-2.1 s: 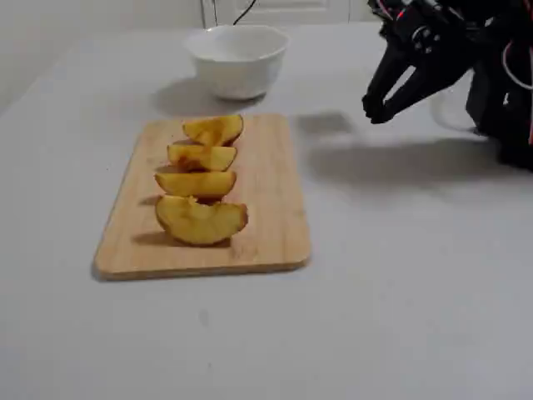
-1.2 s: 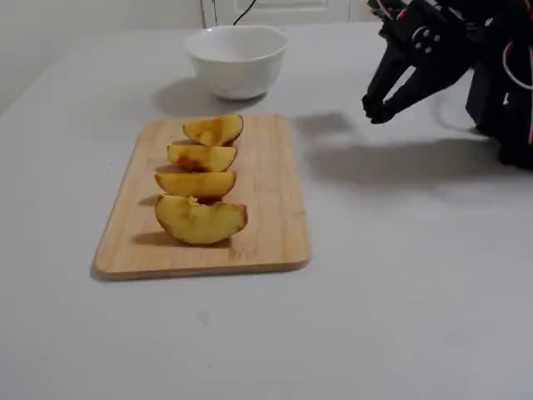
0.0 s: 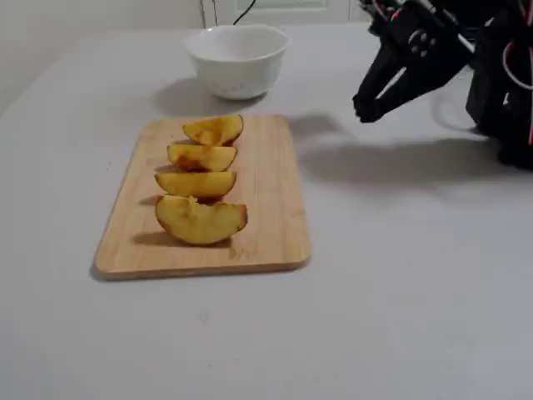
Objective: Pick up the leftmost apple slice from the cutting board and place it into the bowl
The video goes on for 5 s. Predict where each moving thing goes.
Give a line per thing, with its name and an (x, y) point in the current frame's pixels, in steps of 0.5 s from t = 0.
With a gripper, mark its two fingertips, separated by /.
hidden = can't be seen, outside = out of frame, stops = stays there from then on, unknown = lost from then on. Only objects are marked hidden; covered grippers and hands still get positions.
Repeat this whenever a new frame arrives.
apple slice: (201, 220) (201, 220) (201, 220) (201, 220) (200, 220) (192, 210) (144, 137) (172, 30) (223, 44) hidden hidden
black robot gripper: (357, 115)/(362, 122) (331, 77)/(328, 74) (269, 101)/(261, 91) (213, 193)/(217, 174) (192, 243)/(208, 220) (189, 235)/(203, 214) (127, 157)/(166, 138) (159, 35)/(181, 48) (202, 30)/(227, 45) (215, 29)/(234, 39) (223, 22)/(227, 26)

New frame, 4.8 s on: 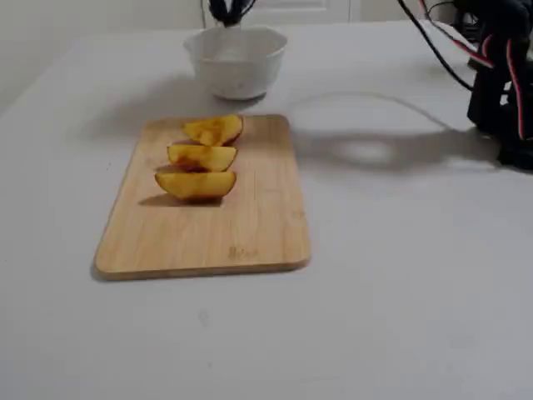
black robot gripper: (223, 22)/(227, 26) outside outside outside outside outside (344, 105)/(348, 113) stops

